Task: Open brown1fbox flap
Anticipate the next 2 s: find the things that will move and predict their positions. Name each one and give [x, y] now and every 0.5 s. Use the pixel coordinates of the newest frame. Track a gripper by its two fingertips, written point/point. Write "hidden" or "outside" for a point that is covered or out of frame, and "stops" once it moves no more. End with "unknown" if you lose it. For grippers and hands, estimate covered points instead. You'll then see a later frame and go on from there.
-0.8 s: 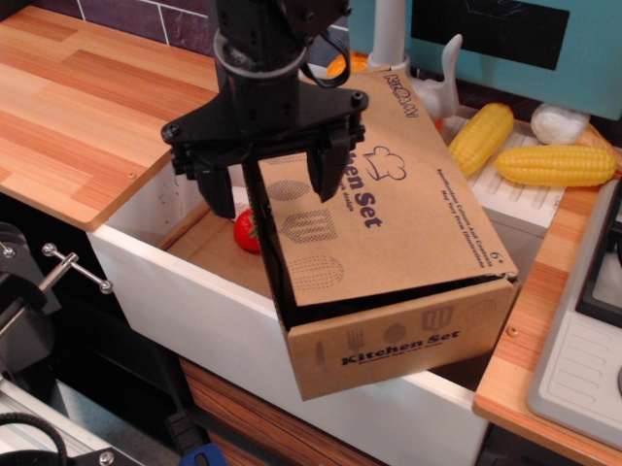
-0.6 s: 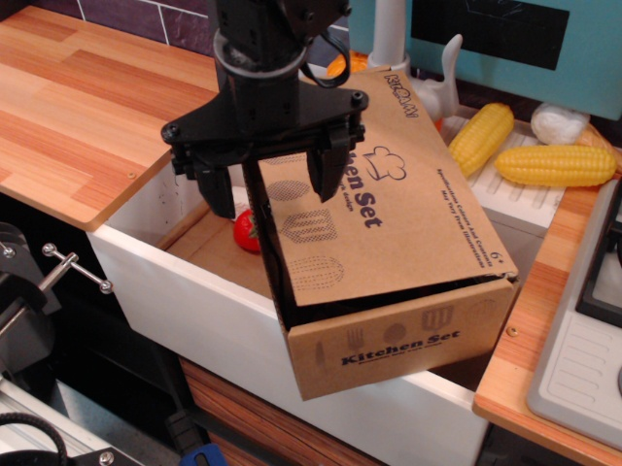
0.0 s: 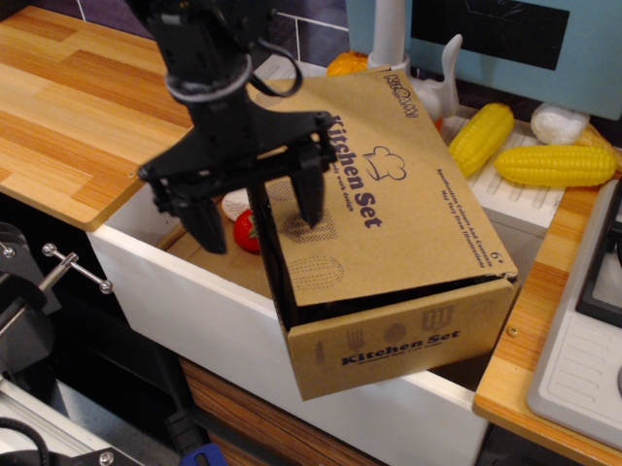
brown cardboard box flap: [373, 186] [374, 186] [375, 185] [388, 170] [420, 136]
black robot gripper: [220, 252]/[313, 224] [238, 264]/[329, 231] [277, 258]/[373, 225] [296, 223]/[402, 200] [356, 142]/[473, 145]

